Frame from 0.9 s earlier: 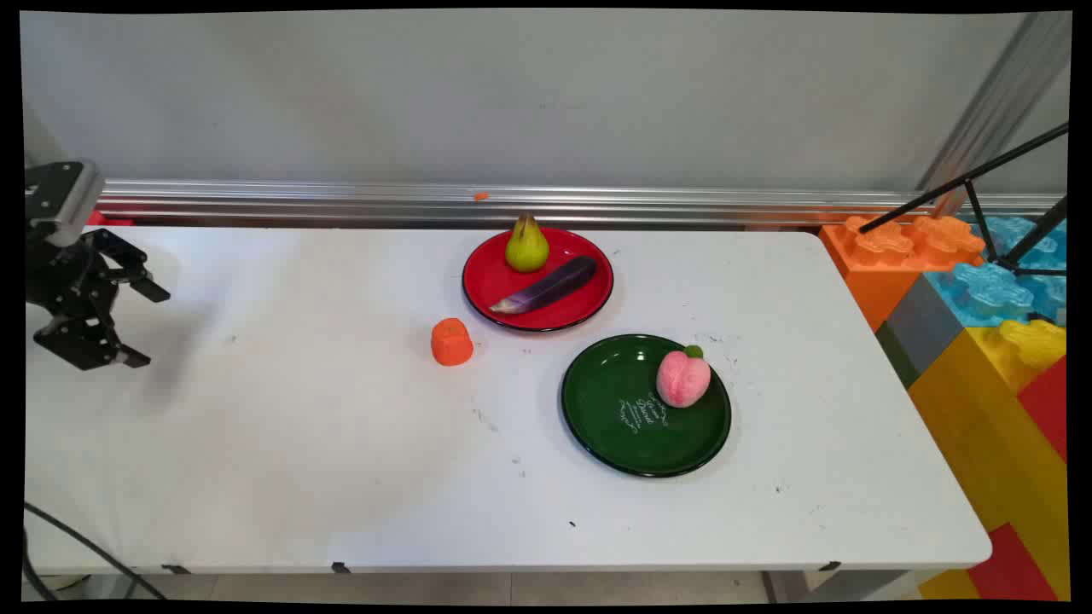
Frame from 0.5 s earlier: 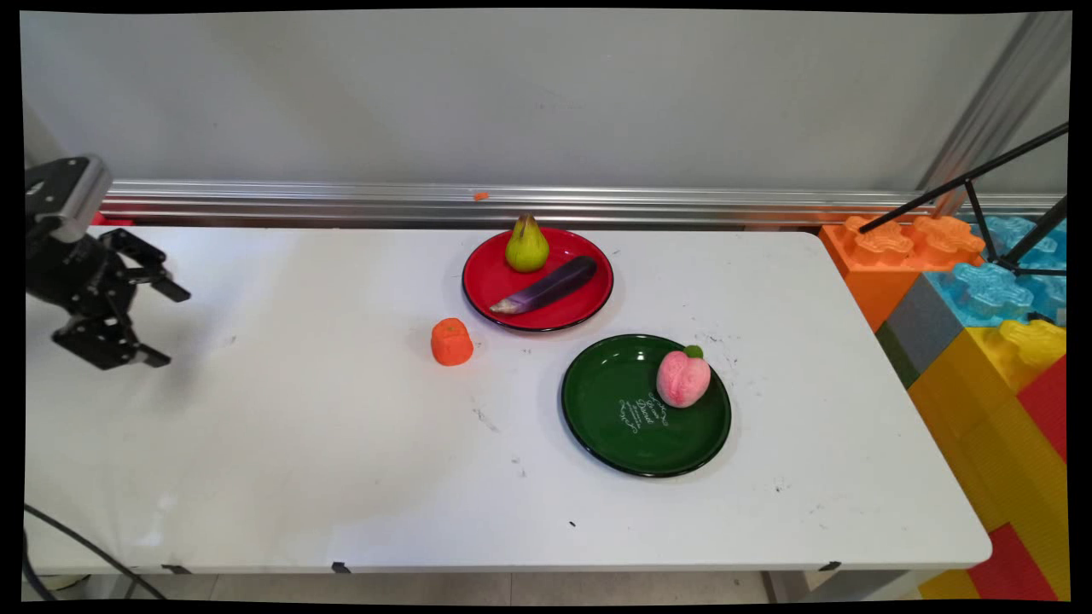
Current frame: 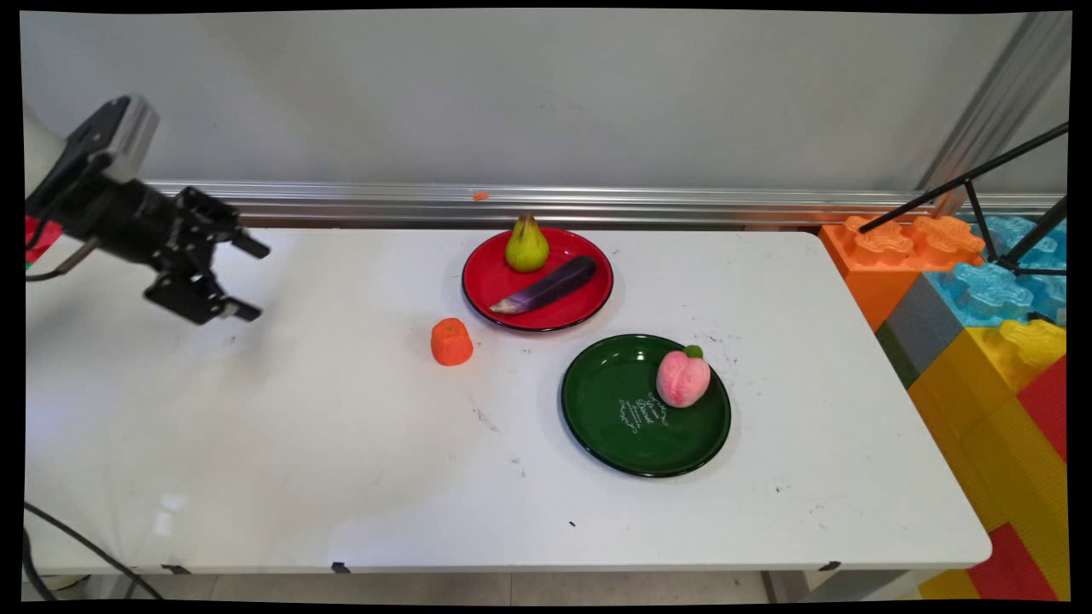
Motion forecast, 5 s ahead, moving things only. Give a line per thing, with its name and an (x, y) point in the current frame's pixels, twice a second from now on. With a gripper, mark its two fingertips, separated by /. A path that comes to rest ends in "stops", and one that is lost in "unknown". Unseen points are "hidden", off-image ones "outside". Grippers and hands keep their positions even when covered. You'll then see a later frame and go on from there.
purple eggplant: (548, 287) (548, 287) (548, 287) (548, 287) (548, 287) (548, 287) (548, 287) (548, 287) (550, 287) (553, 287) (558, 266)
black robot gripper: (266, 252)/(258, 316) (312, 232)/(314, 287) (363, 223)/(372, 269) (421, 229)/(434, 268) (479, 235)/(495, 267) (520, 244)/(537, 270) (531, 259)/(548, 284) (534, 273)/(551, 298) (537, 281)/(551, 304) (539, 286)/(549, 304) (541, 269)/(549, 285)

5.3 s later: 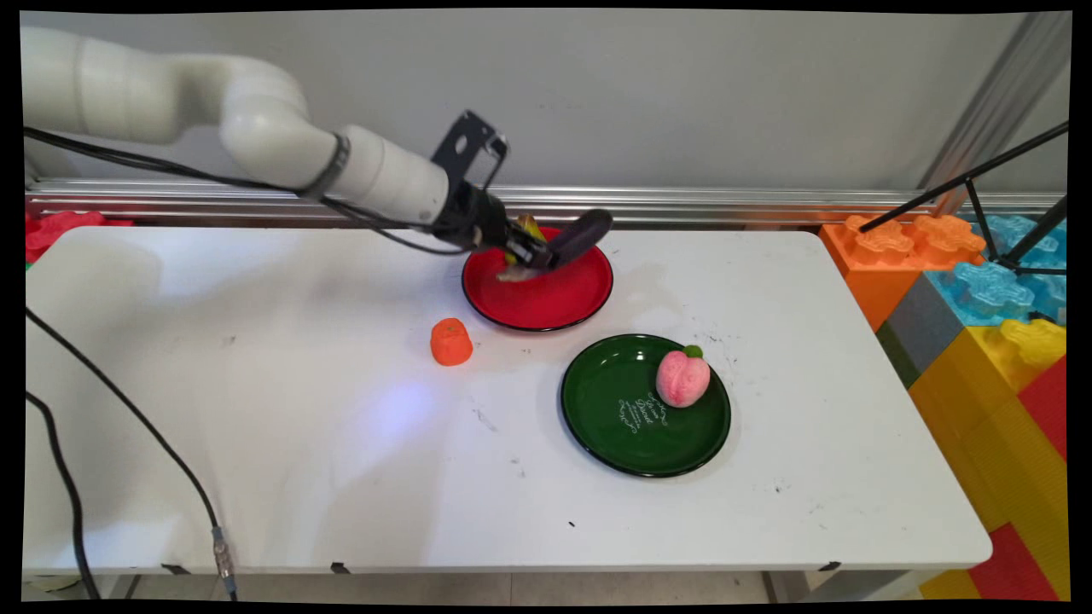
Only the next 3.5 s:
purple eggplant: (561, 246) (555, 276) (549, 307) (536, 361) (521, 414) (505, 453) (499, 475) (498, 483)
black robot gripper: (543, 249)/(551, 266) (531, 273)/(530, 293) (520, 297)/(508, 320) (511, 345)/(487, 369) (501, 395)/(473, 417) (488, 431)/(459, 452) (483, 453)/(454, 473) (490, 455)/(464, 495)

